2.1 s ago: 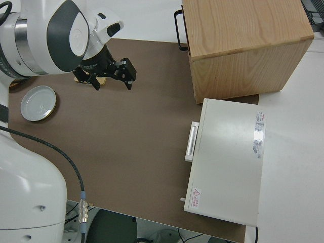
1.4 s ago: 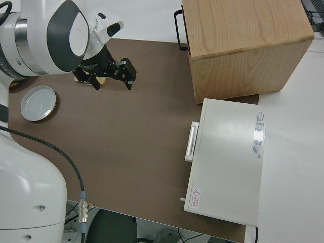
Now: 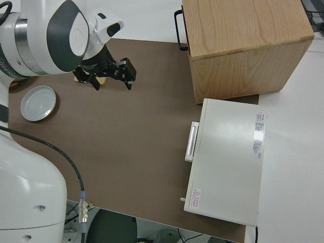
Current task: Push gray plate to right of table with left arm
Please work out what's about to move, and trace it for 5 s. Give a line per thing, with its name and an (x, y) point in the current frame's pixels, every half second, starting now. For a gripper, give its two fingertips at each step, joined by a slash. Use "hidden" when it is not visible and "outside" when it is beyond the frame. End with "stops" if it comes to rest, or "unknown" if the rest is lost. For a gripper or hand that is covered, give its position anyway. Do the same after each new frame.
gray plate: (38, 103) (38, 103) (38, 103) (38, 103) (38, 103) (38, 103) (38, 103) (39, 103) (40, 103) (45, 104) (53, 107)
left gripper: outside outside outside (21, 103)/(6, 109) (23, 104)/(8, 110) (26, 105)/(11, 111) (28, 107)/(14, 113) (27, 108)/(18, 112) (26, 109)/(22, 112) (31, 111)/(28, 113) (38, 115)/(36, 116)

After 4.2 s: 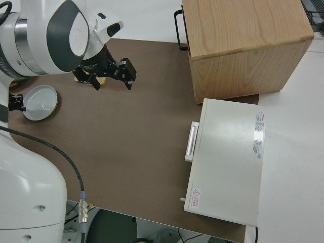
gray plate: (40, 103) (48, 105) (56, 108) (65, 111) (75, 115) (85, 117) (92, 119) (100, 121) (107, 123) (113, 126) (118, 128)
left gripper: (26, 109)/(23, 111) (34, 113)/(31, 114) (41, 116)/(39, 118) (50, 121)/(48, 123) (60, 125)/(58, 127) (70, 128)/(68, 130) (78, 131)/(76, 133) (87, 133)/(84, 136) (94, 136)/(91, 139) (100, 139)/(97, 141) (105, 141)/(102, 144)

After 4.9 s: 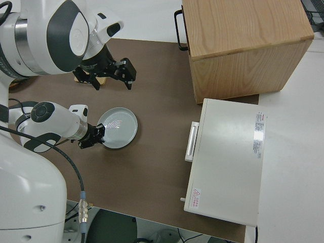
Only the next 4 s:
left gripper: (105, 141)/(102, 144) (108, 140)/(101, 146) (112, 138)/(100, 148) (115, 136)/(98, 150) (110, 133)/(92, 145) (63, 108)/(44, 118) (23, 87)/(5, 95) outside outside

